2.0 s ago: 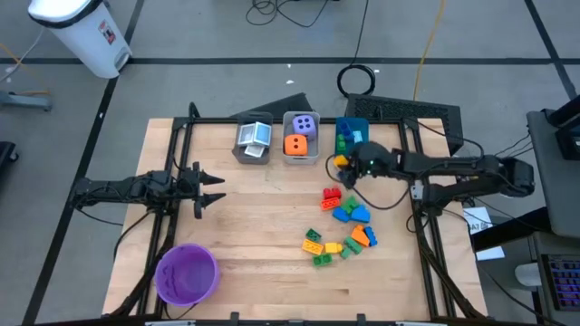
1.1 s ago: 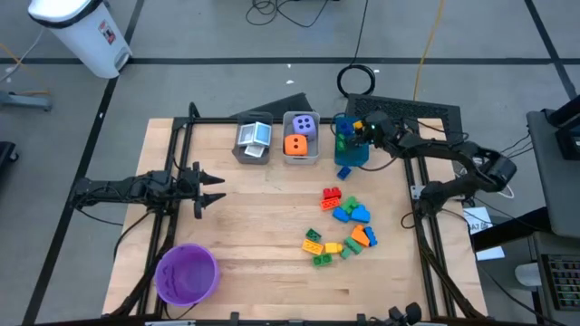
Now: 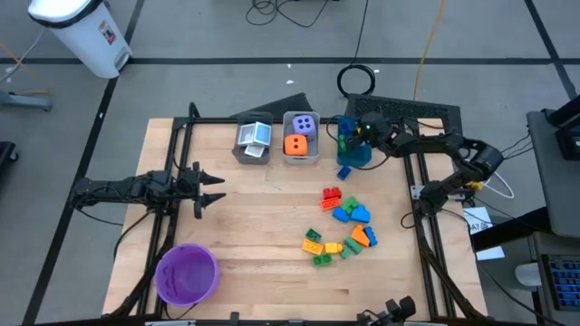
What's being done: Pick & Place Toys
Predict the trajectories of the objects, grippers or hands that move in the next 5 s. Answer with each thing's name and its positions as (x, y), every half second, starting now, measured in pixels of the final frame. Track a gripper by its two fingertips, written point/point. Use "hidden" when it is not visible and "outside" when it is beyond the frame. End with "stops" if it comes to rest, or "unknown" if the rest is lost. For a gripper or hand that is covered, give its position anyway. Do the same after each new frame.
robot's right gripper: (352, 130)/(361, 126) (341, 132)/(350, 125) (329, 170)/(334, 159) (335, 187)/(338, 175) (343, 185)/(343, 171) (343, 195)/(343, 182) (341, 202)/(340, 188) (343, 196)/(342, 183) (343, 197)/(343, 185) (344, 193)/(344, 186) (342, 166)/(345, 159)

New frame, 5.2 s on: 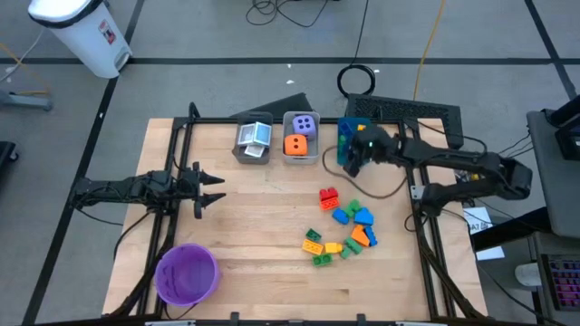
robot's right gripper: (343, 151)/(348, 144) (350, 143)/(356, 139) (350, 148)/(357, 143) (346, 143)/(355, 136) (319, 173)/(322, 160) (316, 199)/(315, 181) (322, 201)/(323, 187) (324, 187)/(327, 174) (323, 190)/(328, 176) stops

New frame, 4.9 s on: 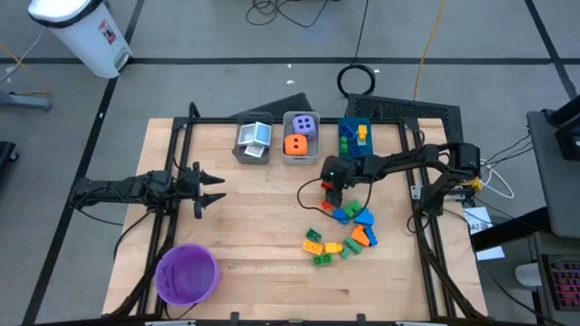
red toy brick: (329, 185) (329, 185) (328, 172) (344, 149) (354, 138) (353, 145) (353, 147) (353, 149) hidden hidden (353, 149)
robot's right gripper: (326, 190)/(330, 179) (326, 188)/(329, 180) (324, 175)/(328, 166) (342, 149)/(348, 142) (352, 141)/(359, 136) (349, 148)/(356, 143) (348, 148)/(355, 143) (347, 149)/(357, 141) (337, 152)/(346, 142) (325, 190)/(327, 174) (356, 210)/(358, 193)

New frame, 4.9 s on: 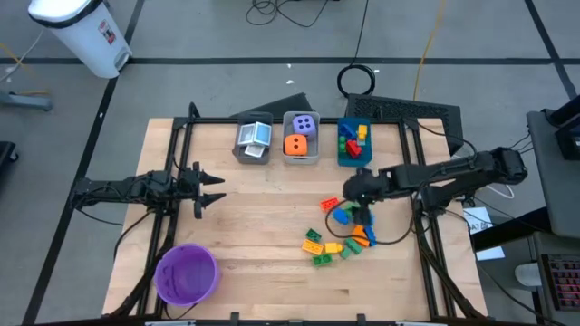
light blue sloped toy brick: (363, 216) (363, 216) (363, 216) (364, 217) (363, 216) (360, 213) (356, 193) (356, 159) (357, 136) stops
green toy brick: (353, 208) (353, 208) (353, 208) (352, 208) (344, 198) stops
robot's right gripper: (348, 209)/(349, 193) (365, 220)/(367, 202) (363, 223)/(365, 206) (364, 224)/(366, 208) (365, 220)/(366, 212) (364, 219)/(365, 211) (358, 201)/(362, 194) (350, 165)/(355, 161) (360, 143)/(366, 140) (361, 133)/(364, 131) (354, 119)/(358, 117)

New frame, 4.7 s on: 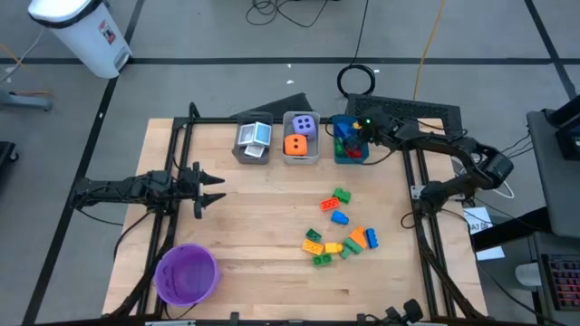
blue toy brick: (371, 238) (371, 238) (371, 238) (371, 238) hidden hidden hidden hidden (379, 234) hidden (351, 177)
robot's right gripper: (359, 130)/(362, 128) (353, 116)/(357, 114) (337, 133)/(340, 130) (313, 191)/(313, 179) (343, 241)/(342, 225) (368, 240)/(376, 227) (371, 238)/(379, 227) (375, 233)/(379, 227) (374, 228)/(377, 224) (364, 206)/(368, 202) (345, 180)/(348, 175)

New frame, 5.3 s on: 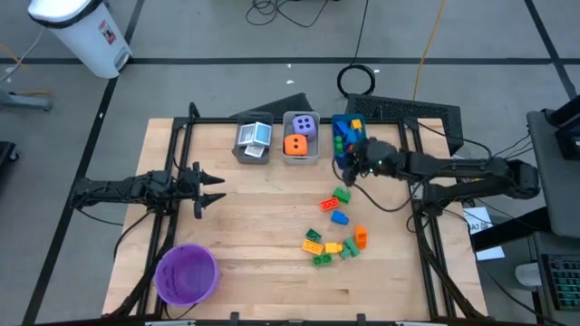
blue toy brick: (343, 158) (345, 141) (346, 124) (344, 120) (341, 125) stops
robot's right gripper: (338, 157)/(341, 154) (340, 122)/(344, 119) (344, 114)/(348, 112) (343, 119)/(347, 117) (338, 119)/(347, 113) (326, 149)/(332, 138) (322, 193)/(323, 180) (316, 203)/(316, 189) (335, 200)/(339, 184) (343, 202)/(347, 188) (340, 202)/(344, 189)

